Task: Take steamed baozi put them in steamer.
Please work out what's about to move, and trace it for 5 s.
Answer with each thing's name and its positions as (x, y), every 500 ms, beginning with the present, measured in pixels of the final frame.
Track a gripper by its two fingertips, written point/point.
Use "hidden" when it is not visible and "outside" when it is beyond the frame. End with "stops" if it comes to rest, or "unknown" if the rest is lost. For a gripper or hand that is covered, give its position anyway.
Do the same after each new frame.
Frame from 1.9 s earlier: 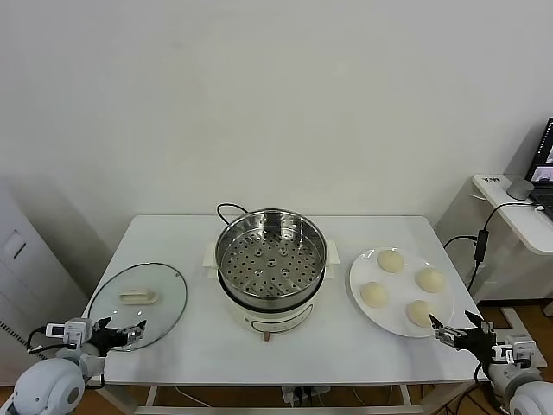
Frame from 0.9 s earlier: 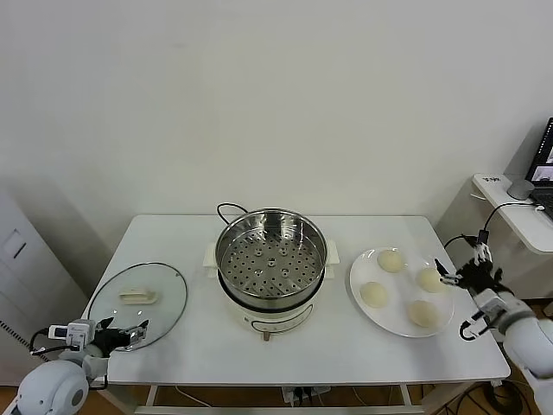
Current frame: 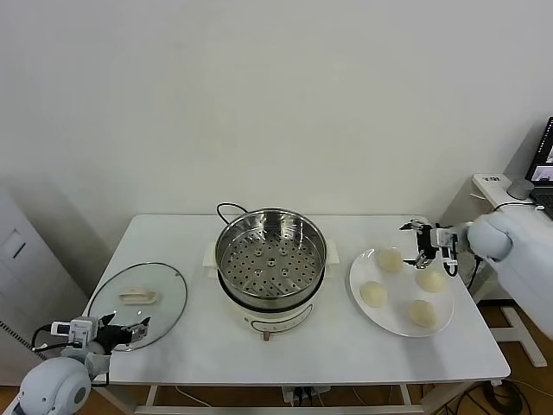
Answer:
white steamed bun: (391, 260) (391, 260) (391, 260) (389, 250) (388, 238) (361, 201) (297, 191) (277, 215) (275, 226) (272, 237) (271, 239)
robot's left gripper: (129, 300)/(163, 303) (128, 301)/(162, 304) (129, 304)/(162, 307) (130, 306)/(163, 309) (128, 308)/(162, 311) (131, 307)/(165, 311) stops
robot's right gripper: (405, 226)/(409, 255) (398, 231)/(406, 258) (392, 239)/(401, 265) (394, 248)/(398, 262) (393, 230)/(398, 243) (345, 182)/(354, 195) (285, 187)/(300, 195) (271, 217)/(288, 221) (269, 233)/(285, 235) (263, 236)/(287, 239) (269, 214)/(300, 221)

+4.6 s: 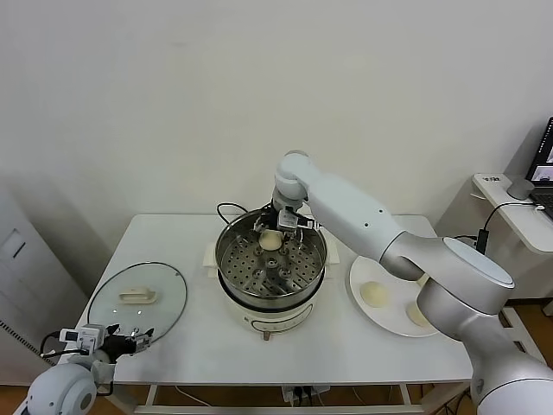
white steamed bun: (374, 294) (374, 294) (374, 294) (374, 294) (374, 294) (374, 294) (374, 294) (376, 287) (367, 257) (327, 228) (270, 230)
robot's right gripper: (262, 235)/(289, 239) (277, 207)/(309, 215) (338, 198)/(367, 217) (372, 226)/(391, 252) (377, 252)/(391, 279) (376, 270)/(388, 297) (377, 278)/(386, 299) (379, 277)/(386, 293) (373, 234)/(379, 252) (319, 202)/(322, 220) (267, 217)/(268, 236)

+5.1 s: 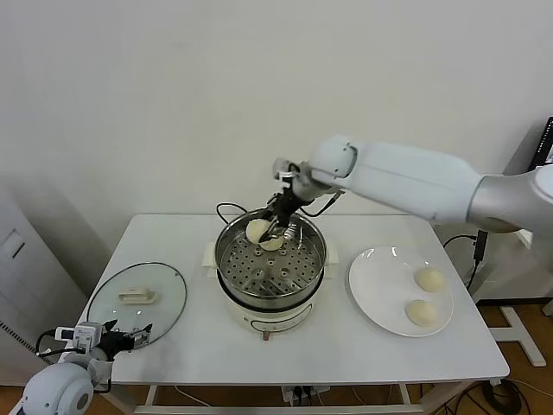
white steamed bun: (258, 231) (247, 247) (244, 256) stops
white steamed bun: (422, 313) (422, 313) (422, 313) (422, 313) (422, 313) (422, 313) (422, 313) (422, 313) (422, 313) (414, 291) (364, 231)
robot's right gripper: (262, 221)/(262, 239) (253, 237)/(252, 255) (252, 239)/(250, 262) (283, 214)/(284, 244) (373, 222)/(382, 252) (416, 251)/(431, 281) (422, 274)/(437, 304) (421, 285)/(435, 314) (423, 299)/(430, 314) (417, 277)/(423, 291) (361, 209)/(368, 222)

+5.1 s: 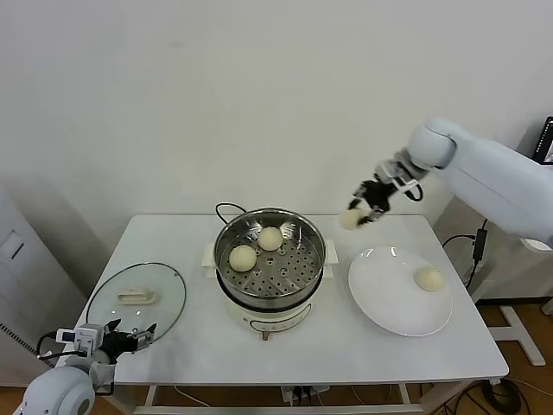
white steamed bun: (353, 218) (284, 232) (279, 252) (274, 272) (270, 284) stops
robot's right gripper: (345, 205)/(354, 218) (279, 230)/(293, 237) (269, 268)/(285, 268) (269, 283)/(286, 281) (261, 264)/(294, 262) (317, 201)/(349, 210) (406, 201)/(430, 225) (438, 235)/(456, 262) (438, 251)/(453, 277) (434, 258)/(447, 284) (434, 265)/(441, 280)

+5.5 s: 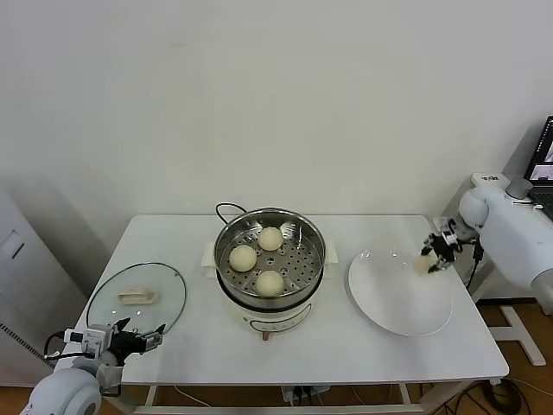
white steamed bun: (427, 264) (385, 224) (333, 216) (306, 234) (299, 250) (298, 255) stops
robot's left gripper: (145, 305)/(179, 310) (147, 302)/(180, 308) (147, 302)/(181, 308) (147, 302)/(181, 308) (146, 302)/(180, 308) (146, 304)/(180, 309) (146, 303)/(180, 308) (144, 296)/(178, 300) (143, 285)/(178, 290) (125, 267)/(158, 282) (131, 262)/(150, 282)
robot's right gripper: (429, 247)/(435, 261) (387, 209)/(391, 224) (338, 202)/(340, 218) (312, 223)/(313, 239) (306, 237)/(306, 253) (305, 234)/(304, 259) (305, 204)/(297, 232) (341, 166)/(323, 188) (394, 177)/(366, 190) (434, 232)/(403, 235) (443, 255)/(412, 256)

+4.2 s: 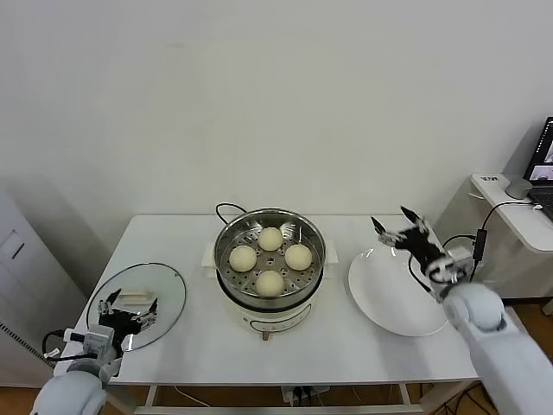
glass lid with cream handle: (137, 307) (137, 307) (137, 307) (137, 307) (137, 307) (137, 306) (130, 297) (119, 264) (160, 249) (201, 238) (232, 242)
robot's left gripper: (136, 276)/(171, 284) (126, 262)/(155, 281) (134, 265)/(146, 285) (135, 267)/(141, 286) (139, 261)/(145, 279) (143, 262)/(146, 272) (140, 260)/(141, 262) (127, 226)/(128, 227) (163, 204)/(164, 205) (210, 197)/(210, 199) (245, 198)/(245, 200)
robot's right gripper: (413, 200)/(384, 209) (442, 244)/(410, 245) (442, 260)/(410, 260) (442, 267)/(411, 267) (441, 270)/(410, 270) (441, 271)/(410, 271) (444, 270)/(413, 270) (445, 266)/(414, 266) (445, 262)/(414, 263) stops

